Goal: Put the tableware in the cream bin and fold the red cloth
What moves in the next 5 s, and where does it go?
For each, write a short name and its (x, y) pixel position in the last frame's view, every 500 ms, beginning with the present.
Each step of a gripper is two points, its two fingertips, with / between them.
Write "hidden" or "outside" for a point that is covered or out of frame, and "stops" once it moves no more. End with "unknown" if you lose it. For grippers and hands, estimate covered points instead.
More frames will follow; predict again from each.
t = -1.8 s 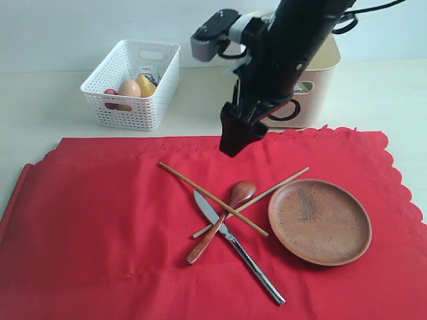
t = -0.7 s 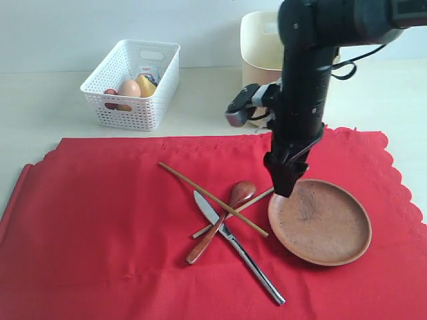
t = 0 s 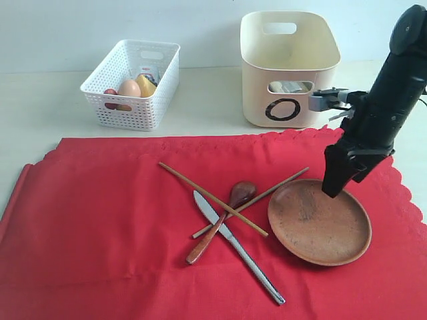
brown wooden plate: (320, 222) (318, 223) (310, 218) (291, 151) (276, 42) (281, 52) (283, 62) (283, 65) (284, 67) hidden hidden
brown wooden spoon: (222, 221) (222, 221) (222, 221) (222, 221) (222, 221) (222, 221) (222, 221) (222, 221) (222, 221) (222, 221) (234, 220)
wooden chopstick: (213, 199) (213, 199) (213, 200) (211, 201) (211, 201) (211, 201) (211, 201) (211, 201) (211, 201) (211, 201) (226, 192)
robot's right gripper: (329, 194)/(354, 181) (325, 203)/(336, 195) (330, 200)/(333, 198) (310, 126)/(312, 125) (300, 14)/(303, 15) (322, 32)/(329, 36) (306, 27)/(329, 36) (285, 33)/(301, 30) (223, 136)/(231, 116) (190, 230)/(196, 203) (219, 239)/(227, 214)

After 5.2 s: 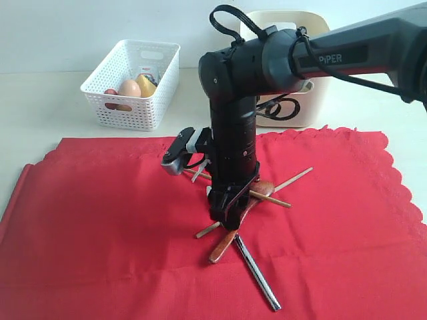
brown wooden spoon: (242, 220) (230, 223) (233, 226) (236, 230) (239, 231) (241, 229) (241, 229) (225, 218) (206, 174) (217, 106) (249, 50)
wooden chopstick: (235, 187) (229, 187) (220, 196) (211, 206) (207, 211) (208, 209) (208, 209) (197, 206) (187, 193) (202, 173) (211, 161)
robot's right gripper: (232, 228)/(241, 202) (218, 231)/(228, 206) (216, 214)/(224, 187) (234, 229)/(235, 200) (241, 209)/(238, 180) (252, 212)/(246, 183) (254, 219)/(240, 176) (255, 215)/(247, 193) (253, 170)/(251, 163) (281, 104)/(279, 96) (304, 40)/(310, 34)

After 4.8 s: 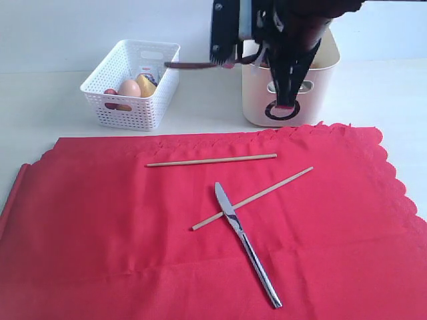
brown wooden spoon: (223, 65) (287, 28) (284, 60) hidden hidden hidden hidden hidden hidden hidden hidden
metal table knife: (247, 245) (247, 245) (247, 245) (247, 245) (247, 245) (247, 245) (246, 245) (240, 243) (239, 233) (259, 163) (293, 72)
robot's right gripper: (280, 62)/(282, 53) (294, 37)/(301, 34) (292, 60)/(324, 48) (301, 52)/(338, 38) (259, 127)/(289, 112) (227, 223)/(254, 198) (223, 248)/(246, 225) (223, 243)/(229, 236) (223, 229)/(229, 222) (245, 162)/(251, 155) (289, 65)/(297, 60)

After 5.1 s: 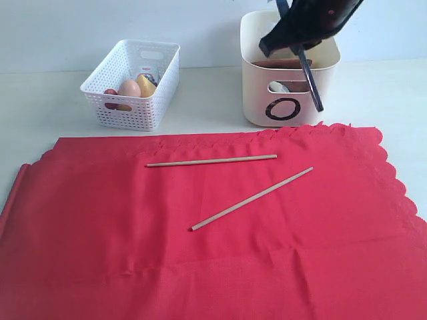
metal table knife: (301, 53) (287, 37) (259, 63) stops
wooden chopstick: (252, 199) (252, 199) (252, 199) (252, 199) (252, 199) (252, 198) (251, 197) (250, 196) (240, 180) (223, 155) (213, 157)
robot's right gripper: (295, 45)/(303, 40) outside (274, 31)/(275, 31) (298, 58)/(310, 53) outside (278, 106)/(290, 101) (228, 194)/(240, 168) (242, 211)/(241, 184) (238, 198)/(238, 195) (212, 153)/(212, 150) (198, 162)/(198, 159)

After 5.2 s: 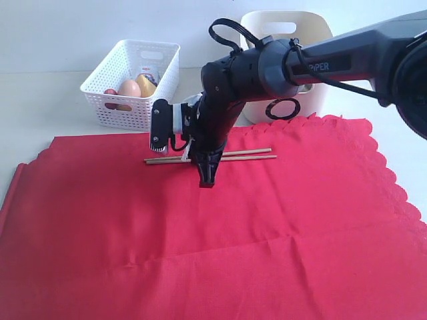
wooden chopstick: (207, 155) (206, 154) (213, 170) (221, 186) (224, 183) (223, 148) (266, 12) (268, 27) (258, 60) stops
wooden chopstick: (211, 159) (209, 157) (218, 176) (226, 195) (229, 189) (229, 151) (264, 15) (268, 20) (232, 47) (213, 106) (218, 117)
red scalloped cloth: (211, 225) (210, 224) (213, 231) (216, 238) stops
robot's right gripper: (196, 163)/(196, 153) (195, 169)/(196, 157) (208, 203)/(209, 197) (200, 191)/(202, 168) (209, 196)/(210, 184) (208, 155)/(209, 148) outside outside outside outside (231, 43)/(255, 37)

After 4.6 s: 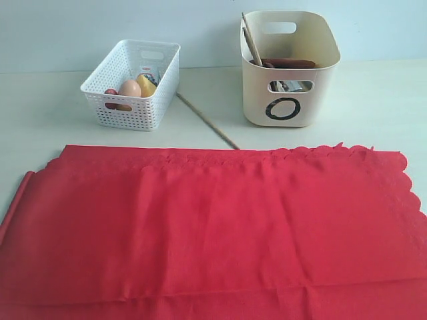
brown wooden plate: (284, 68) (284, 68) (284, 68) hidden hidden hidden hidden (301, 64) stops
wooden chopstick: (260, 61) (260, 61) (260, 61) hidden hidden hidden hidden (276, 57) stops
wooden chopstick: (207, 121) (221, 115) (231, 112) (232, 111) (232, 111) (229, 109) (220, 99) (212, 89) (260, 39) (299, 25) (294, 59)
cream plastic bin: (290, 69) (290, 69) (290, 69) (294, 68) (303, 67) (307, 66) stops
robot's right gripper: outside (200, 72)/(223, 63) (190, 101)/(209, 89) (199, 106)/(219, 97) (211, 101)/(232, 97) (218, 114)/(238, 108) (206, 125)/(216, 121) (206, 115)/(208, 114) outside outside (299, 15)/(323, 10)

